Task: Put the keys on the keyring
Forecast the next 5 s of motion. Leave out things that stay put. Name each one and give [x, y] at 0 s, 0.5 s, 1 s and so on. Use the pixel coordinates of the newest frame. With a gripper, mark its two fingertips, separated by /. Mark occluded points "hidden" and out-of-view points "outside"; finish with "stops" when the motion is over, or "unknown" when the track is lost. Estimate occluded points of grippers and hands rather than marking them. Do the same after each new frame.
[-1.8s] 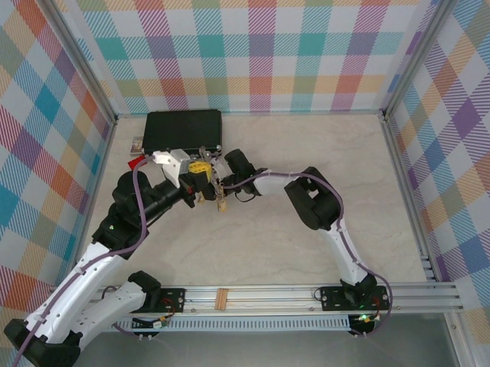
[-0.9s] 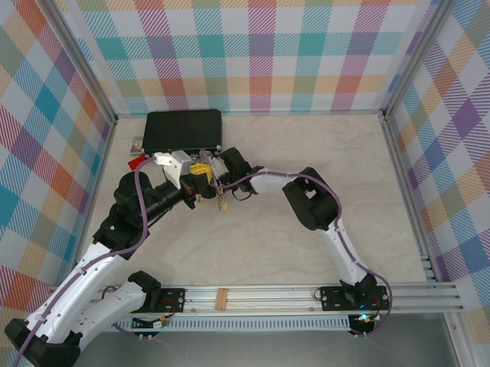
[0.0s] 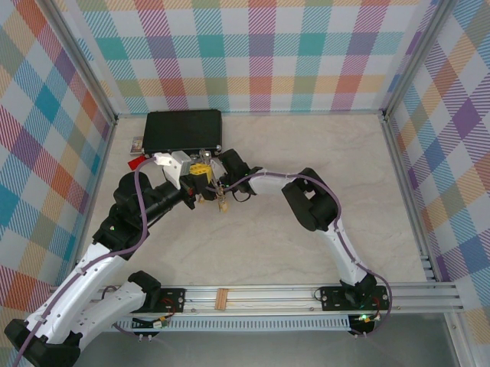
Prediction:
large metal keyring with keys: [211, 177] [211, 179] [221, 174] [260, 175] [264, 198] [252, 203] stops
key with yellow tag: [201, 198] [201, 196] [231, 194] [269, 194] [284, 201] [291, 220] [294, 227] stops
robot's left gripper: [209, 167]/[209, 167] [209, 167]/[209, 168] [217, 167]/[217, 167] [247, 174]/[247, 174] [254, 191]/[254, 191] [250, 198]/[250, 198] stops
robot's right gripper: [201, 194]/[205, 190] [205, 195]/[206, 195] [227, 192]/[227, 192] [266, 188]/[266, 188] [289, 197]/[289, 197] [294, 216]/[294, 216] [294, 222]/[300, 222] [298, 214]/[305, 214] [300, 225]/[305, 226] [298, 223]/[303, 224] [299, 223]/[301, 224]

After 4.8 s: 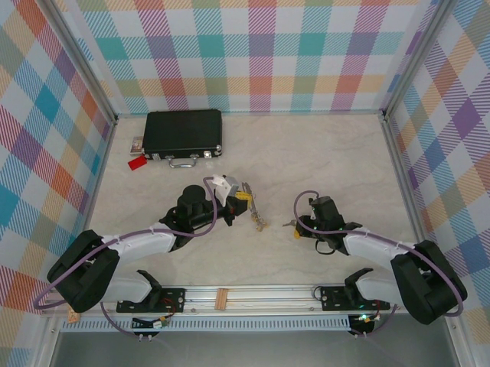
key with yellow tag: [295, 228] [295, 225] [295, 221] [294, 219] [293, 218] [293, 218] [294, 217] [292, 207] [280, 198] [267, 197] [258, 197]
robot's right gripper: [298, 224]/[302, 224] [300, 221]/[300, 221] [300, 214]/[300, 214] [299, 222]/[300, 222] [296, 221]/[298, 221] [296, 222]/[299, 222] [297, 221]/[297, 221] [296, 200]/[296, 200] [282, 193]/[282, 193] [274, 190]/[274, 190] [258, 201]/[258, 201]

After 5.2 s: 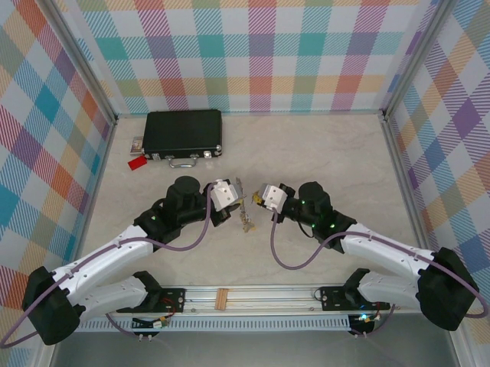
key with yellow tag: [255, 197] [250, 197] [246, 199] [243, 200] [243, 199] [243, 199] [243, 199] [243, 200] stops
robot's right gripper: [256, 195]/[256, 195] [250, 195]/[250, 195] [246, 198]/[246, 198] [244, 199]/[244, 199] [244, 197]/[244, 197] [243, 198]/[244, 198] [243, 197]/[243, 197] [245, 196]/[245, 196] [244, 198]/[244, 197] [243, 198]/[243, 198] [241, 203]/[241, 203]

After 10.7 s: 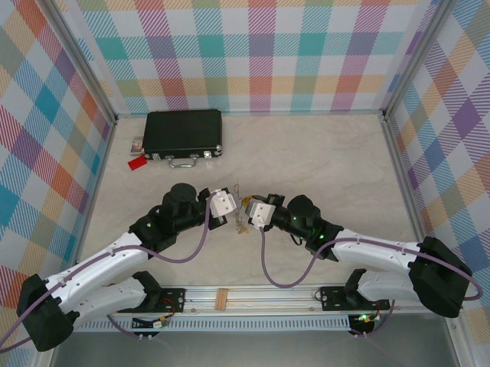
large metal keyring with keys: [239, 203] [239, 203] [237, 203] [237, 203] [237, 203] [237, 203] [238, 202] [239, 199] [239, 196] [246, 197] [252, 193]
key with yellow tag: [244, 203] [244, 203] [245, 203] [245, 203] [245, 203] [245, 203] [246, 204] [247, 205] [249, 206] [259, 201] [268, 195]
robot's left gripper: [237, 199]/[238, 199] [238, 200]/[238, 200] [238, 200]/[238, 200] [238, 200]/[238, 200] [238, 200]/[238, 201] [239, 201]/[239, 201] [240, 202]/[240, 202] [240, 202]/[240, 202] [241, 194]/[241, 194] [248, 194]/[248, 194] [253, 184]/[253, 184]
robot's right gripper: [246, 199]/[246, 199] [246, 199]/[246, 199] [246, 199]/[246, 199] [246, 200]/[246, 200] [246, 200]/[246, 200] [246, 200]/[246, 200] [244, 203]/[244, 203] [245, 204]/[245, 204] [248, 203]/[248, 203] [263, 196]/[263, 196] [272, 192]/[272, 192]

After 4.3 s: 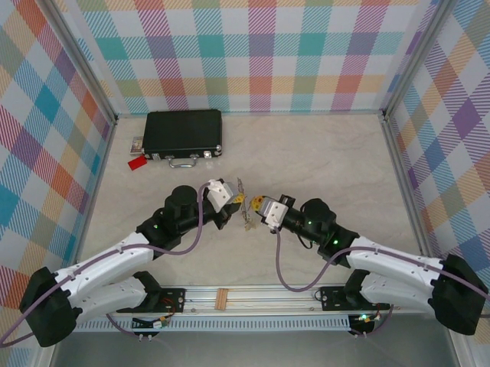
large metal keyring with keys: [243, 201] [250, 192] [256, 195] stops
key with yellow tag: [253, 204] [269, 196] [266, 195] [263, 196] stops
robot's left gripper: [243, 197]/[243, 197] [249, 184]/[249, 184] [255, 184]/[255, 184] stops
robot's right gripper: [254, 200]/[254, 200] [272, 191]/[273, 191] [270, 189]/[270, 189] [265, 192]/[265, 191] stops

